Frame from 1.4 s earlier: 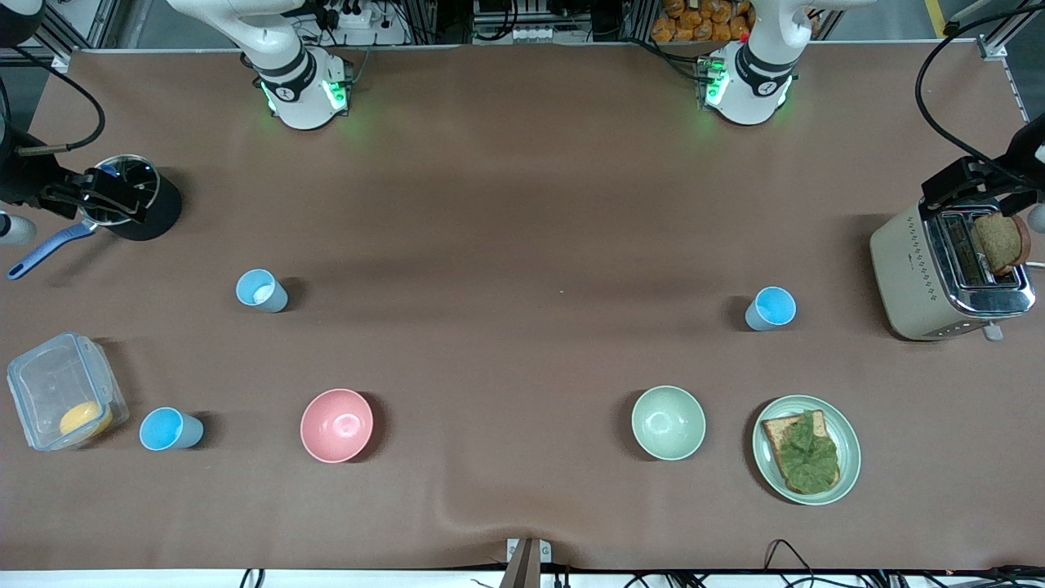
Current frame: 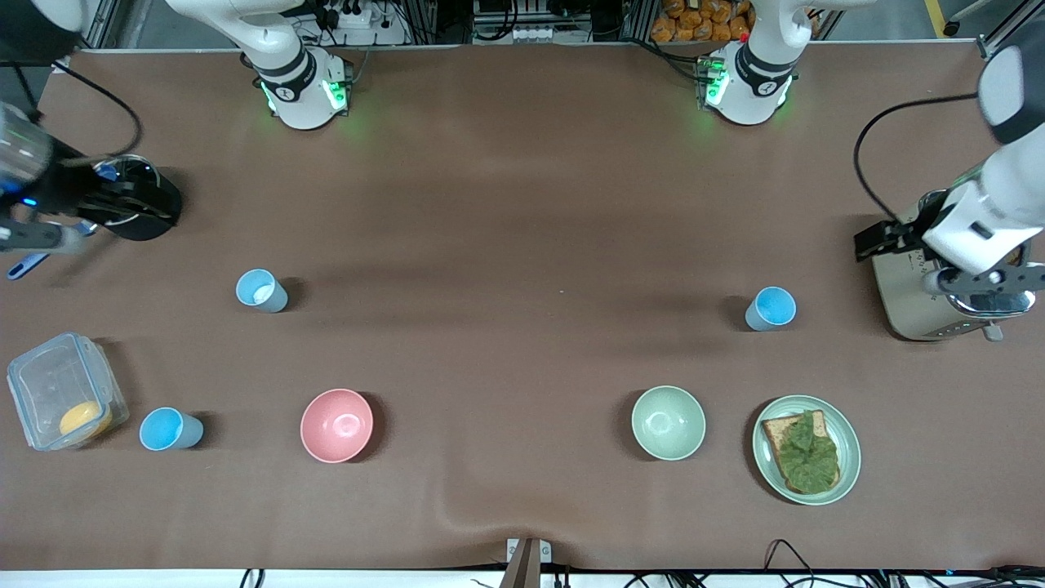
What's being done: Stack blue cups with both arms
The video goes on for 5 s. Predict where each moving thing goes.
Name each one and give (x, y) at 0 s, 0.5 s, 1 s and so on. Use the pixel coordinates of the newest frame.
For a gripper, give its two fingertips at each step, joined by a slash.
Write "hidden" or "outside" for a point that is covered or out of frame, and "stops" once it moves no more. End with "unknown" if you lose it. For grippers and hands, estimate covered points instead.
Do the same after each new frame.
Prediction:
pale blue cup: (261, 291) (261, 291) (261, 291) (261, 291) (263, 291) (266, 287) (271, 289) hidden hidden (498, 291) (489, 294)
bright blue cup: (771, 309) (771, 309) (771, 309) (771, 309) (771, 309) (769, 307) (783, 312) (813, 297) (813, 288) (770, 278) (727, 269)
robot's left gripper: (861, 258)/(923, 255) (814, 288)/(869, 288) (785, 304)/(835, 305) (768, 306)/(814, 307) (769, 305)/(808, 306) (782, 308)/(787, 308) (800, 317)/(801, 317) (841, 299)/(843, 299) (836, 291)/(837, 291) (794, 277)/(796, 277) (744, 267)/(745, 267)
robot's right gripper: (111, 220)/(174, 220) (218, 272)/(272, 267) (254, 281)/(301, 277) (254, 278)/(298, 272) (261, 280)/(296, 275) (278, 275)/(280, 275) (287, 273)/(288, 273) (389, 265)/(390, 265) (478, 274)/(479, 274) (495, 281)/(498, 281) (491, 285)/(521, 282)

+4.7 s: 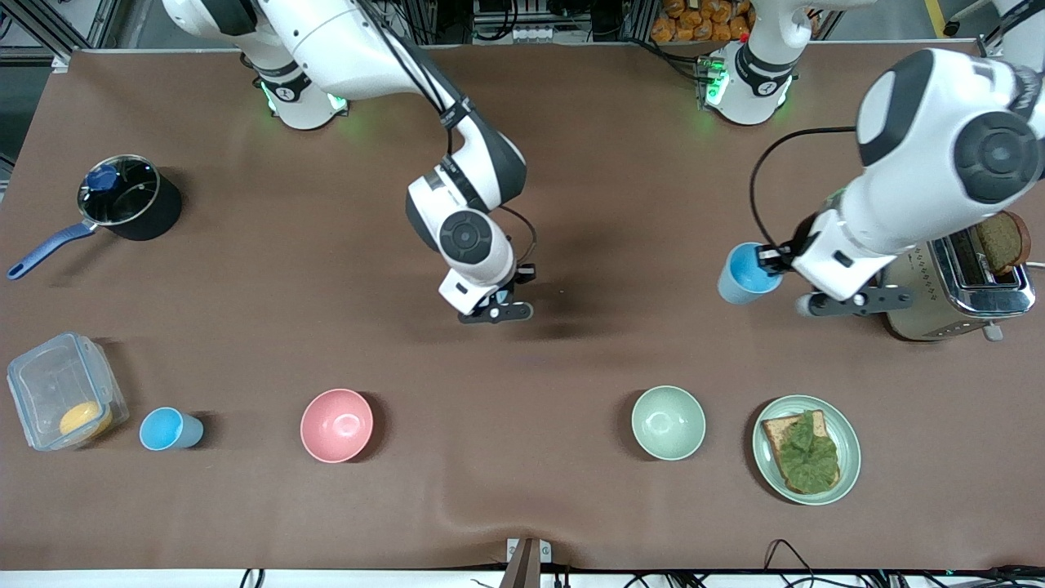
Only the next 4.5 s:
bright blue cup: (749, 273) (713, 267) (628, 271) (540, 276) (504, 280) (494, 284) (484, 288) stops
robot's left gripper: (770, 272)/(771, 272) (731, 265)/(733, 265) (658, 263)/(660, 263) (556, 266)/(557, 266) (492, 267)/(493, 266) (493, 271)/(494, 270) (488, 294)/(506, 282) (625, 316)/(669, 284) (793, 274)/(854, 252) (863, 237)/(935, 233)
robot's right gripper: (503, 282)/(512, 282) (461, 286)/(504, 284) (326, 290)/(380, 292) (215, 284)/(272, 285) (105, 240)/(163, 247) (67, 227)/(127, 231) stops

